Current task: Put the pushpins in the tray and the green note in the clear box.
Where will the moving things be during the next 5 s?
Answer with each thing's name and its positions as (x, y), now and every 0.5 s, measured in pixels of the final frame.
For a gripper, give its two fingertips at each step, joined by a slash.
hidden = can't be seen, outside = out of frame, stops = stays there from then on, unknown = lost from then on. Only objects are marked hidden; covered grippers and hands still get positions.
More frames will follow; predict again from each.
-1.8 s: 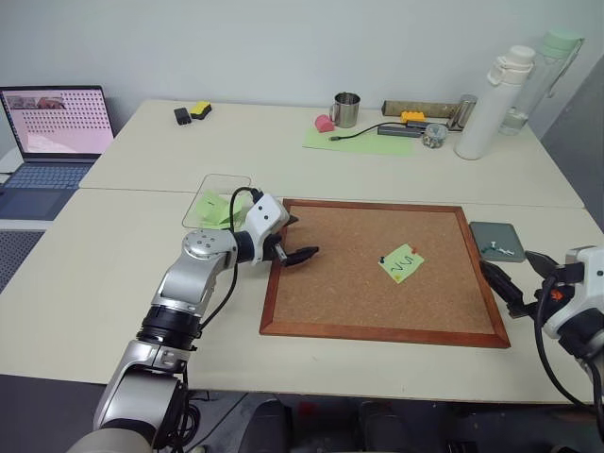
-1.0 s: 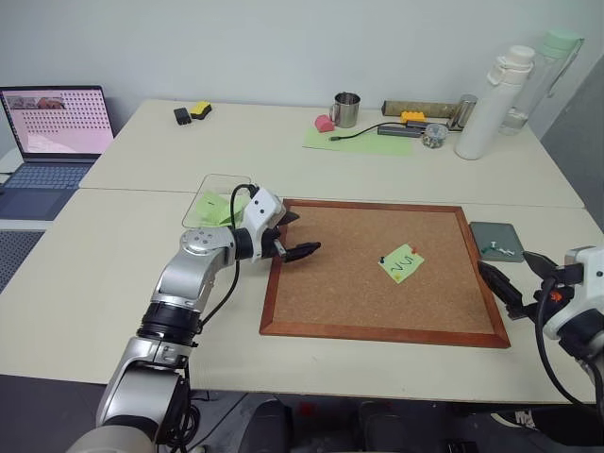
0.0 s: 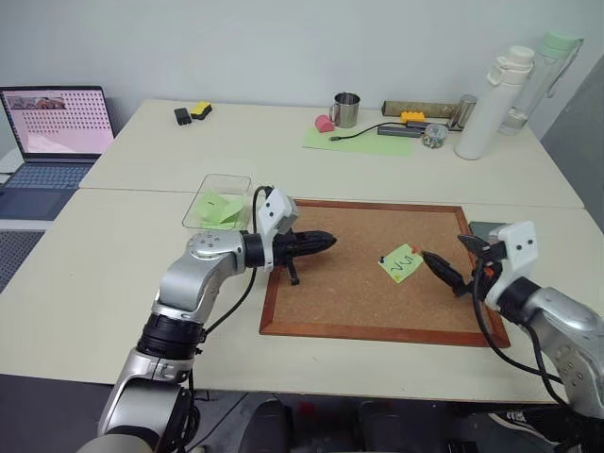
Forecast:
red pushpin: (414, 250) (414, 250) (414, 250) hidden hidden hidden hidden hidden hidden hidden (494, 246)
left gripper: (336, 242)/(336, 238) (353, 277)/(352, 275) (355, 280)/(354, 277) (355, 282)/(354, 279) (354, 284)/(353, 281) (354, 286)/(353, 283) stops
right gripper: (422, 252)/(458, 236) (395, 248)/(428, 235) (396, 249)/(420, 241) (400, 246)/(416, 240) (404, 242)/(414, 238) (409, 238)/(412, 235) (437, 231)/(440, 228) (471, 226)/(474, 224) (484, 221)/(490, 220) (432, 244)/(445, 237) (383, 277)/(398, 265)

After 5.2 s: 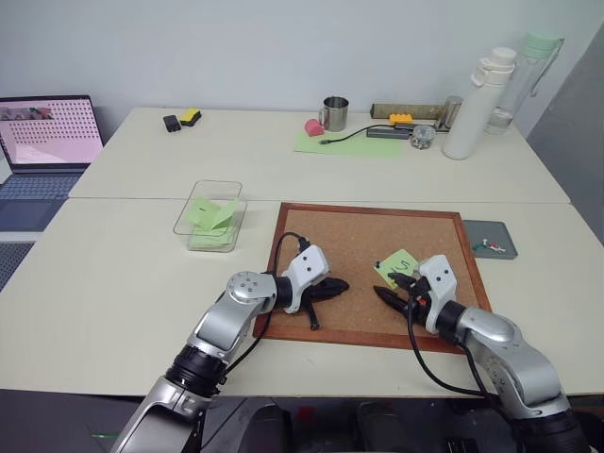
green paper note: (396, 268) (397, 269) (397, 271) (397, 272) (397, 272) (397, 272) (396, 272) (396, 272) (395, 272) (396, 267) (396, 255)
yellow pushpin: (393, 284) (393, 284) hidden hidden hidden (482, 233) (481, 233) (481, 233) (480, 233) (482, 233) (487, 233)
left gripper: (349, 287)/(348, 284) (349, 287)/(348, 284) (350, 287)/(349, 284) (350, 287)/(349, 284) (348, 287)/(347, 284) (348, 287)/(347, 284) (347, 287)/(346, 285) (346, 288)/(346, 285) (346, 288)/(345, 285) (349, 282)/(346, 278) (357, 269)/(346, 260)
right gripper: (373, 287)/(388, 275) (379, 278)/(389, 269) (386, 261)/(391, 257) (422, 237)/(425, 234) (488, 224)/(494, 221) (474, 222)/(494, 219) (424, 241)/(442, 236) (374, 260)/(390, 252) (367, 262)/(374, 257) (369, 252)/(372, 249) (372, 230)/(375, 227)

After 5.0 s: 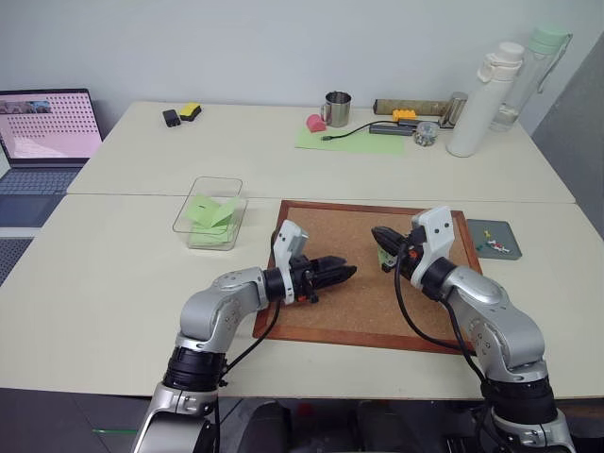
green paper note: (396, 255) (390, 255) (375, 252) (373, 251) (371, 249) (366, 246) (385, 244) (434, 239) (406, 224) (352, 191) (205, 176)
left gripper: (357, 269)/(346, 260) (376, 266)/(352, 252) (377, 261)/(353, 248) (376, 254)/(355, 245) (370, 251)/(362, 246) (365, 248)/(363, 245) (385, 246)/(384, 243) (431, 243)/(429, 240) (405, 226)/(403, 224) (354, 193)/(351, 192) (213, 172)/(208, 170)
right gripper: (372, 230)/(375, 227) (364, 231)/(367, 228) (348, 228)/(351, 226) (347, 228)/(350, 226) (350, 228)/(353, 225) (365, 223)/(368, 220) (435, 208)/(439, 206) (495, 222)/(501, 220) (477, 221)/(495, 213) (450, 218)/(478, 204) (377, 237)/(398, 208)

